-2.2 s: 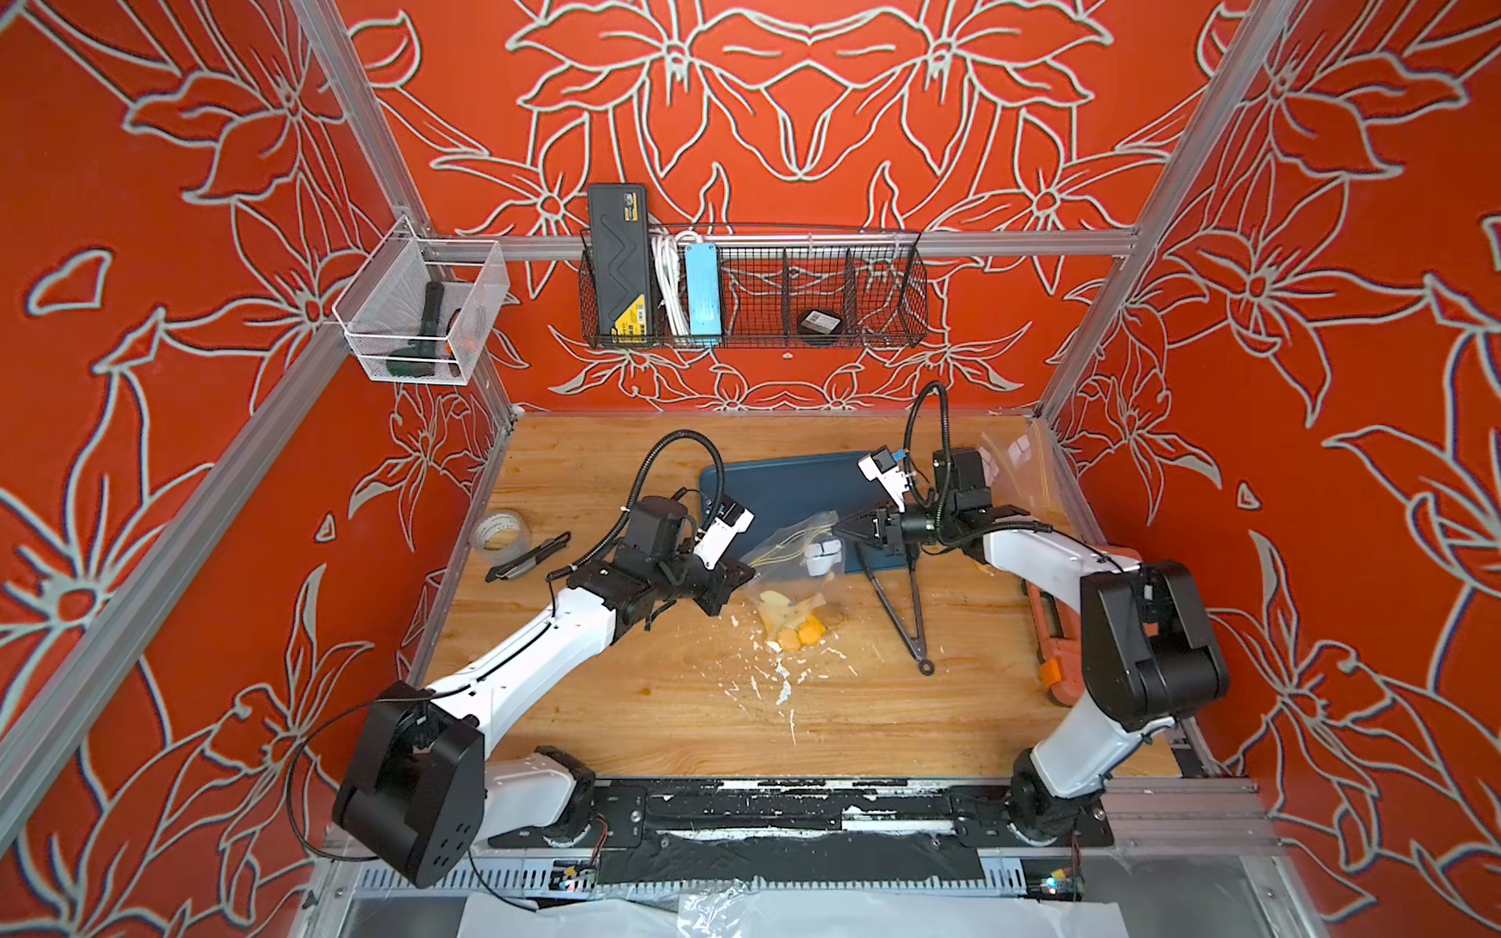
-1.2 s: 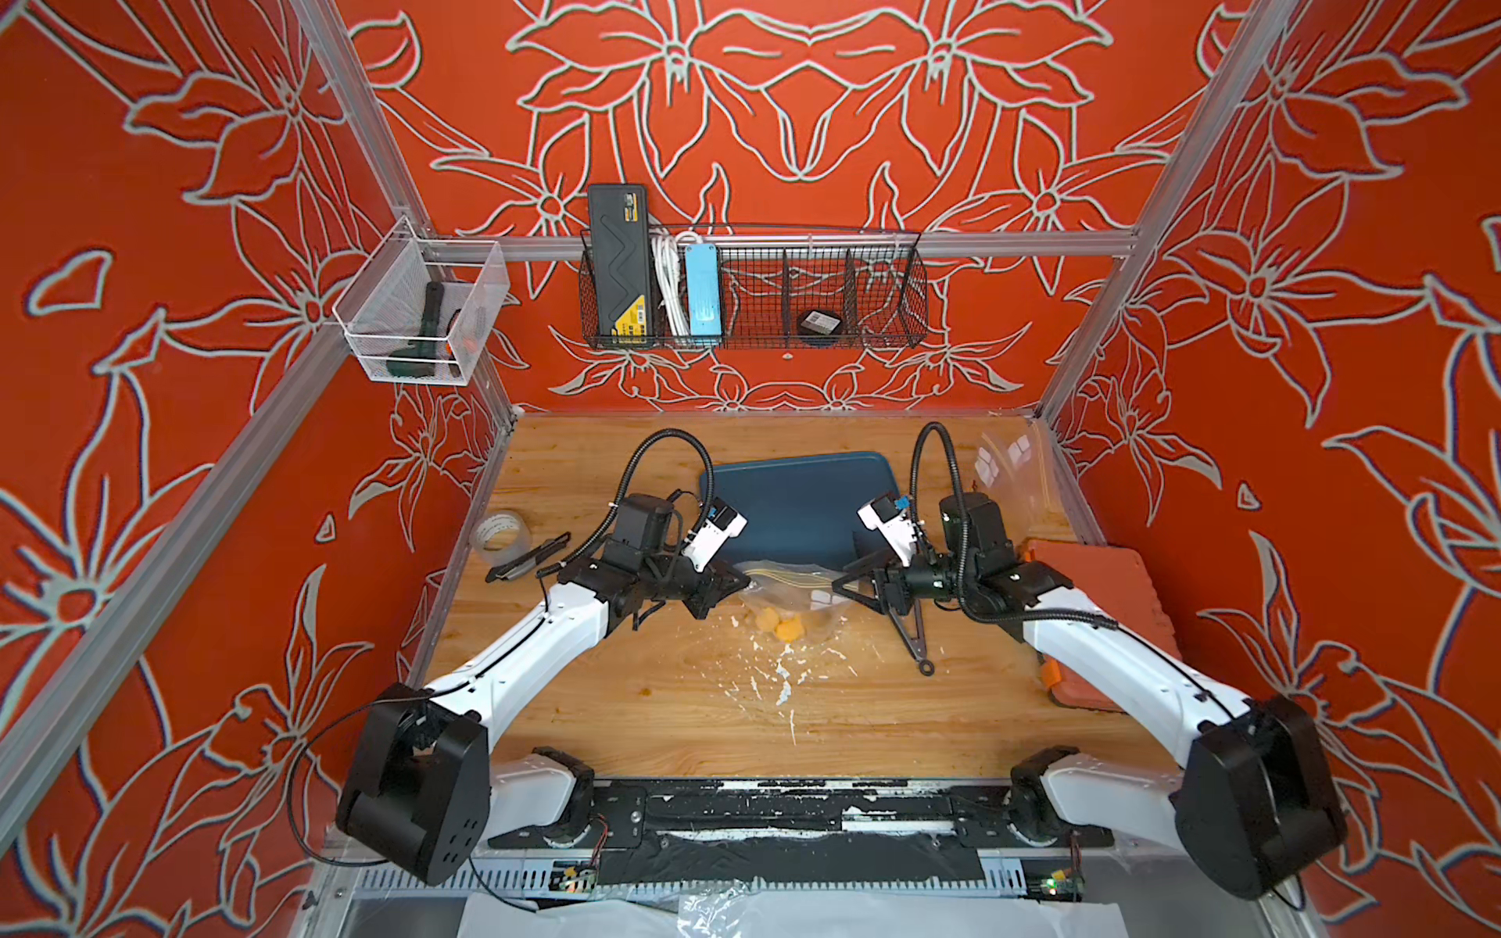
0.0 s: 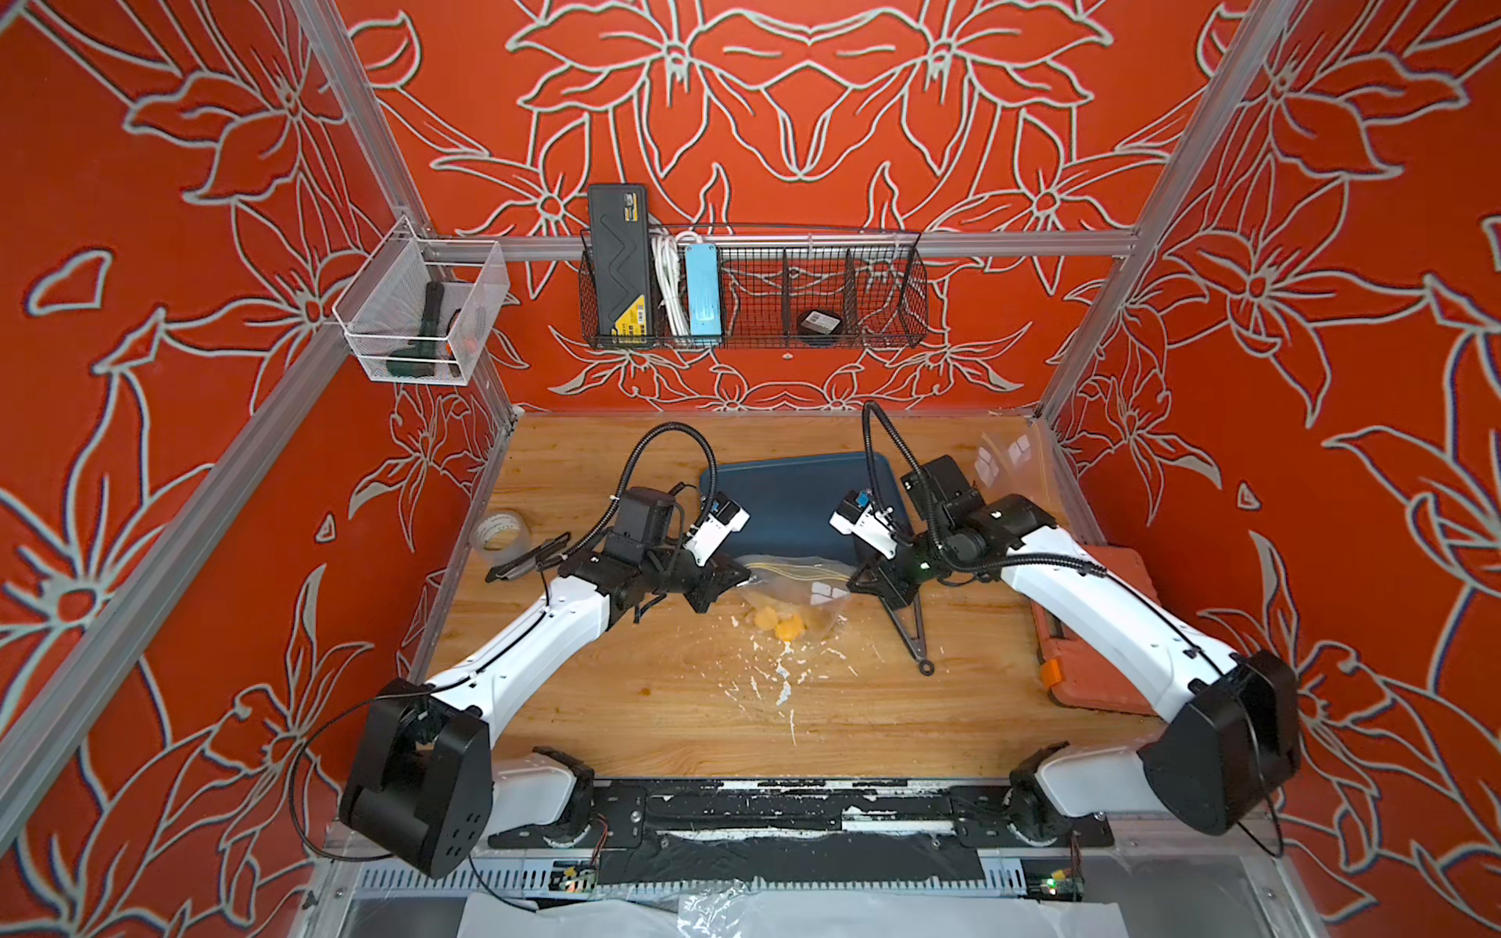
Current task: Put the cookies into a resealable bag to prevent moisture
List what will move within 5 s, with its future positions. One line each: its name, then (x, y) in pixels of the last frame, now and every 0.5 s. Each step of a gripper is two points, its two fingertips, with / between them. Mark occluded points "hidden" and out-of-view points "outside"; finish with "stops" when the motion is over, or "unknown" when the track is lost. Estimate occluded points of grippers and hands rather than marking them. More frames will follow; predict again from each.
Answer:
right gripper: (847, 584)/(849, 589) (842, 584)/(844, 589) (840, 577)/(842, 582) (837, 577)/(839, 582) (830, 577)/(832, 581) (821, 573)/(824, 578) (812, 574)/(815, 578) (804, 574)/(806, 579) (797, 572)/(799, 577) (790, 574)/(792, 579) (784, 572)/(786, 577)

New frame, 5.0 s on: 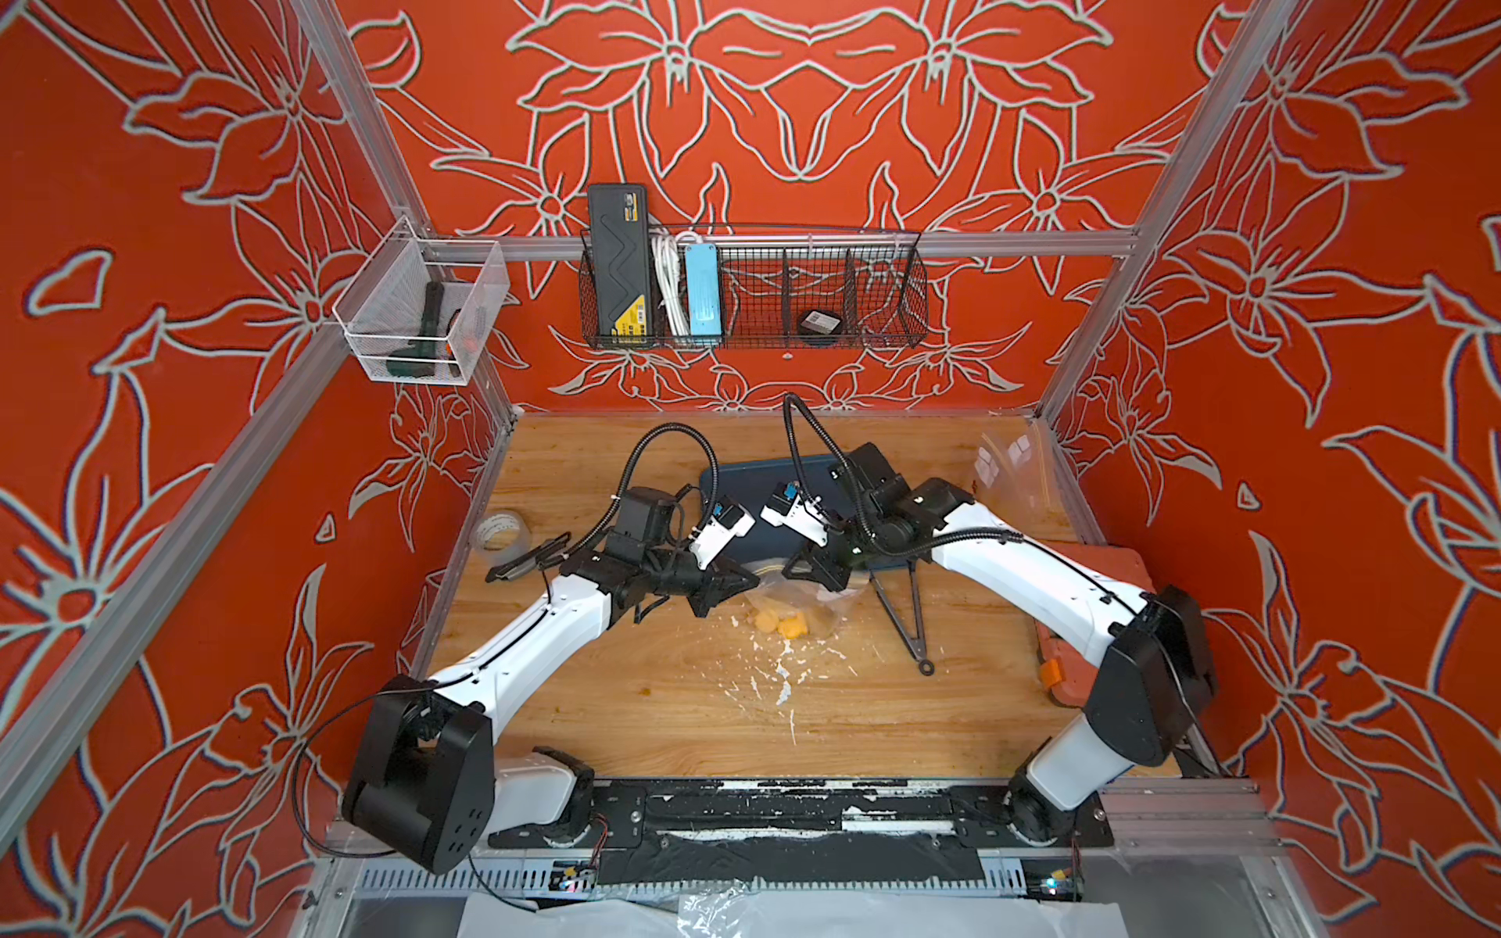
clear resealable bag with cookies: (790, 603) (790, 603) (790, 603) (790, 603) (790, 602) (790, 600) (790, 600) (790, 600) (806, 583) (870, 514) (962, 507)
left gripper: (760, 582)/(758, 577) (760, 582)/(758, 577) (759, 580)/(756, 576) (758, 579)/(755, 575) (758, 577)/(756, 572) (762, 575)/(760, 568) (779, 578)/(776, 571) (790, 577)/(787, 570) (747, 586)/(764, 548) (730, 582)/(747, 544) (723, 590)/(742, 546)
right gripper: (783, 572)/(786, 577) (777, 568)/(779, 572) (789, 570)/(792, 574) (803, 572)/(806, 577) (821, 578)/(824, 583) (825, 586)/(828, 590) (826, 586)/(828, 591) (826, 586)/(828, 591) (843, 573)/(845, 578) (901, 511)/(904, 518) (953, 482)/(956, 490)

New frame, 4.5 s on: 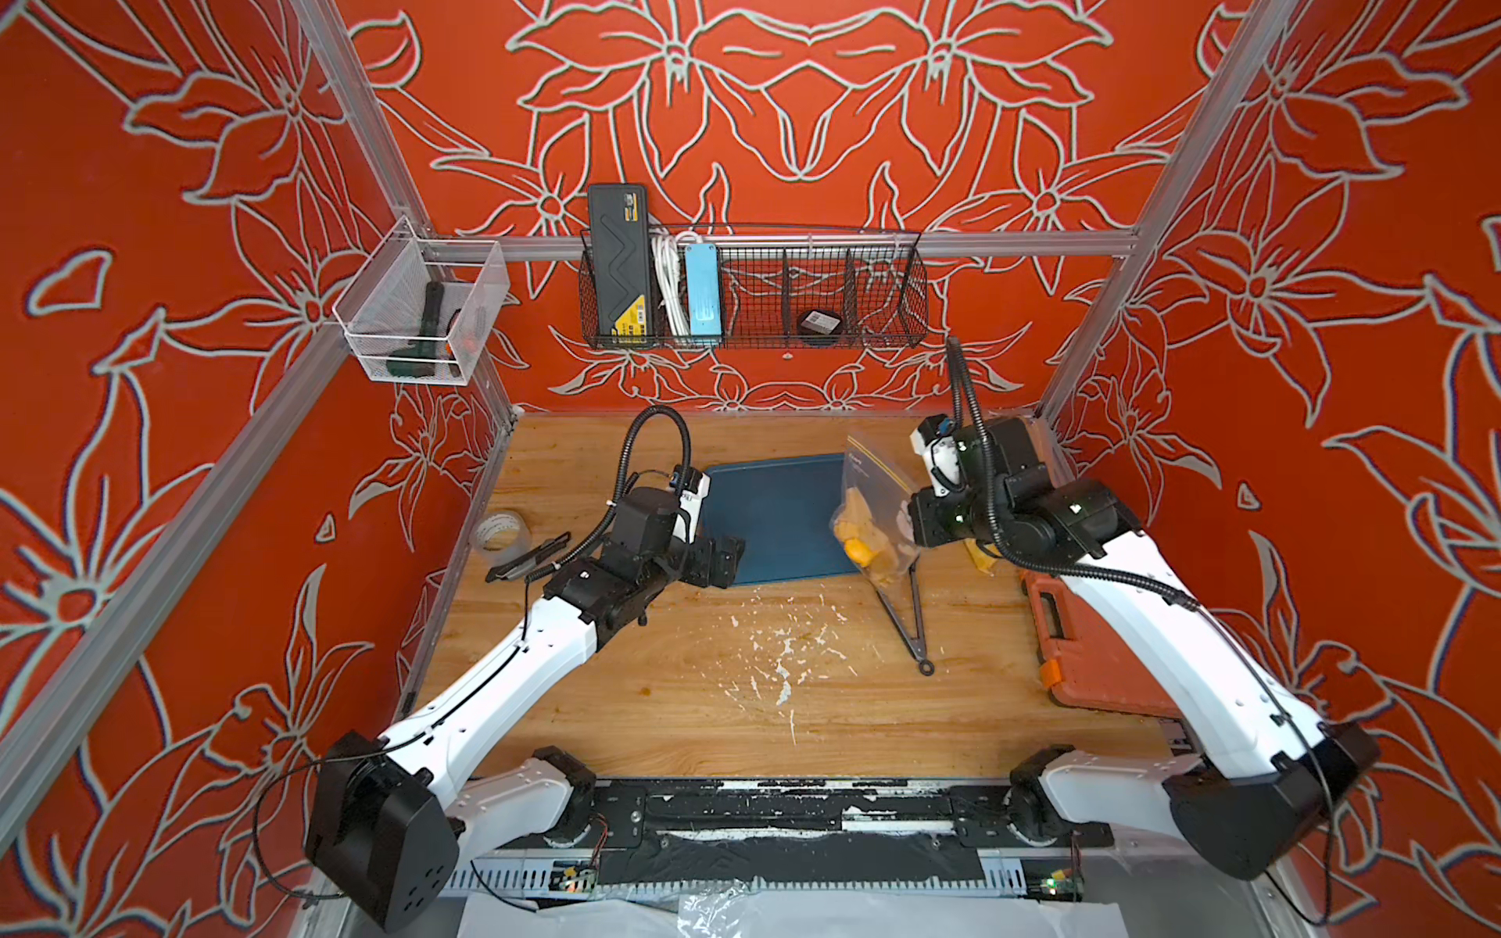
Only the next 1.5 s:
clear resealable bag with cookies: (875, 509) (969, 507) (965, 519) (969, 521)
left gripper: (729, 582)/(746, 544) (722, 591)/(741, 546) (692, 597)/(702, 546) (659, 617)/(650, 567)
right gripper: (905, 507)/(908, 514) (957, 481)/(959, 488) (960, 503)/(964, 511) (966, 591)/(976, 558)

